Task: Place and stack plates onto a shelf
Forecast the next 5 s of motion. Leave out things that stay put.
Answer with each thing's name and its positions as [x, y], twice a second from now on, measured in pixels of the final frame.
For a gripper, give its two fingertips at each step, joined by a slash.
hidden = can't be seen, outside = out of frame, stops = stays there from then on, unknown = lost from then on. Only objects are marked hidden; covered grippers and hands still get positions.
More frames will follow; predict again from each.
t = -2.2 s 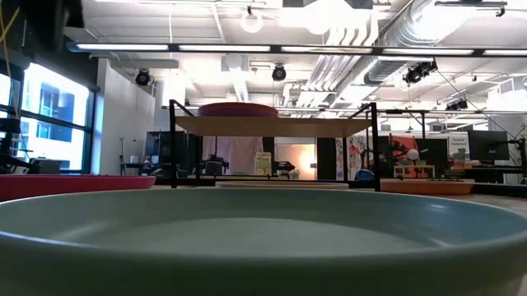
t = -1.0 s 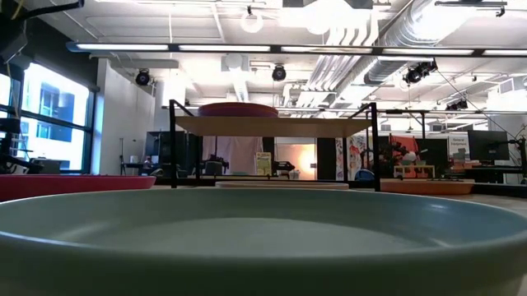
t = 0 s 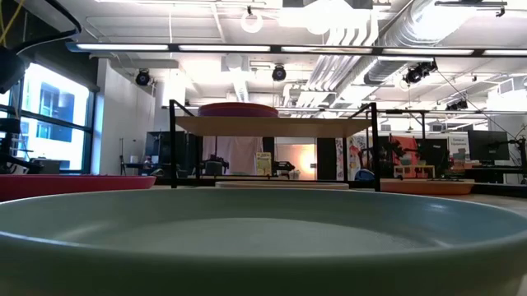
beige plate: hidden hidden hidden hidden [28, 67] [86, 40] [144, 65] [185, 40] [190, 43] [196, 58] [200, 59]
robot's left gripper: outside outside outside outside outside [74, 75]/[74, 75] [119, 85]/[119, 85] [153, 62]/[153, 62] [155, 62]/[155, 62] [155, 63]/[156, 62] [150, 66]/[156, 59]
robot's right gripper: outside outside outside outside outside outside outside/[267, 7] [248, 35]/[259, 45] [253, 45]/[260, 51] [257, 50]/[257, 50] [258, 50]/[258, 50]

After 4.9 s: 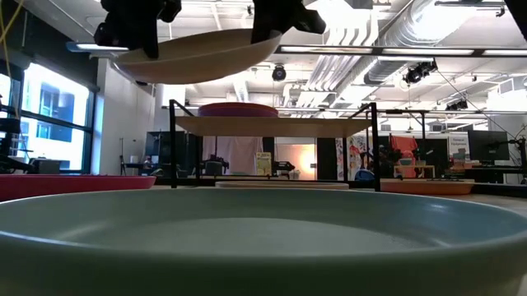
beige plate: [196, 57] [218, 70] [221, 78] [229, 54] [248, 49] [249, 62] [243, 83] [239, 94] [239, 98] [239, 101] [238, 105]
robot's left gripper: [151, 66]/[155, 60] [156, 51]/[162, 41] [157, 46]/[163, 37] [160, 52]/[166, 44] [161, 58]/[168, 51] stops
robot's right gripper: [257, 49]/[257, 49] [269, 59]/[269, 59] [263, 71]/[263, 71] [264, 65]/[264, 65] [277, 51]/[277, 51] [273, 71]/[273, 71] [265, 88]/[265, 88] [268, 98]/[268, 98] [268, 103]/[268, 103] [264, 102]/[269, 106] [271, 100]/[277, 105]

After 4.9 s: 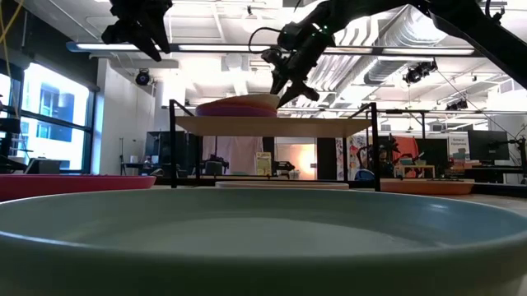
red plate: [64, 187] [64, 187] [64, 187] [64, 187] [64, 187] [64, 187] [63, 186] [57, 179] [44, 184] [48, 174] [71, 107]
robot's left gripper: [161, 61]/[168, 54] [161, 61]/[168, 55] [143, 82]/[151, 75] [118, 90]/[124, 82] [74, 77]/[75, 65] outside outside outside outside outside outside
robot's right gripper: [269, 102]/[275, 107] [272, 101]/[278, 105] [285, 92]/[290, 99] [282, 72]/[286, 81] [284, 53]/[290, 64] [280, 12]/[287, 28] outside/[283, 16] [272, 2]/[282, 19] [272, 2]/[281, 19] [266, 15]/[276, 30] [230, 38]/[241, 49]

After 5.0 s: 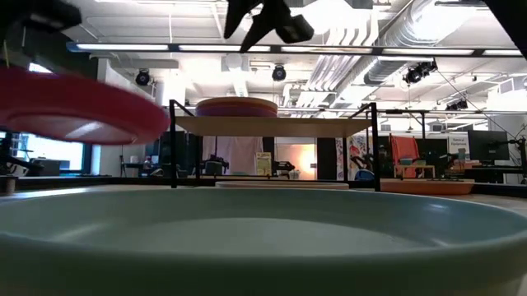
red plate: [71, 107] [115, 78] [148, 65] [160, 57] [167, 61] [168, 68] [182, 57] [198, 75] [209, 74] [227, 63] [247, 89]
robot's left gripper: outside [33, 58]/[33, 58] [86, 62]/[85, 62] [102, 58]/[102, 58] [109, 60]/[106, 61] [101, 78]/[88, 79] [117, 45]/[103, 42] [128, 41]/[117, 40] [136, 53]/[129, 54] [154, 68]/[152, 70] [164, 76]/[164, 79]
robot's right gripper: [230, 38]/[241, 49] [222, 44]/[233, 54] [223, 47]/[234, 57] [228, 54]/[239, 63] [235, 60]/[236, 60] [236, 61]/[236, 61] [245, 74]/[245, 74] [253, 85]/[253, 85] [244, 76]/[244, 76] [262, 68]/[262, 68] [278, 85]/[278, 85]

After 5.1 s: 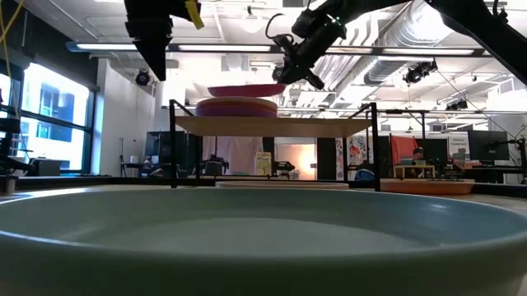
red plate: [247, 91] [240, 96] [236, 102] stops
robot's right gripper: [277, 86]/[277, 86] [269, 94]/[269, 94] [269, 105]/[269, 105] [266, 103]/[268, 105] [267, 99]/[272, 104] [266, 96]/[271, 102] [263, 96]/[268, 102] [267, 97]/[272, 102] [265, 100]/[270, 105] [267, 102]/[273, 107] [292, 81]/[296, 86]

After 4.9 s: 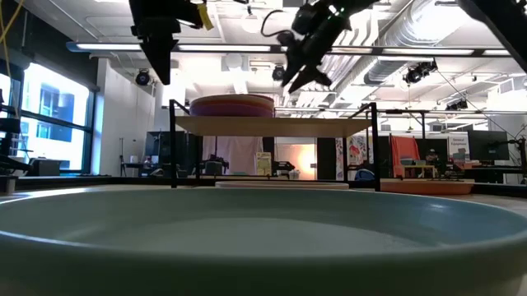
robot's left gripper: [167, 83]/[168, 84] [169, 87]/[171, 88] [168, 87]/[170, 88] [168, 87]/[170, 88] [168, 87]/[171, 88] [168, 87]/[171, 88] [168, 87]/[171, 88] [168, 87]/[171, 88] [169, 87]/[171, 88] [177, 87]/[180, 88] [177, 88]/[180, 88]
robot's right gripper: [281, 86]/[286, 91] [339, 78]/[342, 82] [377, 85]/[380, 89] [415, 121]/[418, 124] [432, 157]/[434, 159] [421, 162]/[422, 163] [427, 177]/[426, 176] [433, 167]/[433, 166] [415, 113]/[416, 113] [383, 93]/[387, 93] [374, 98]/[380, 99]

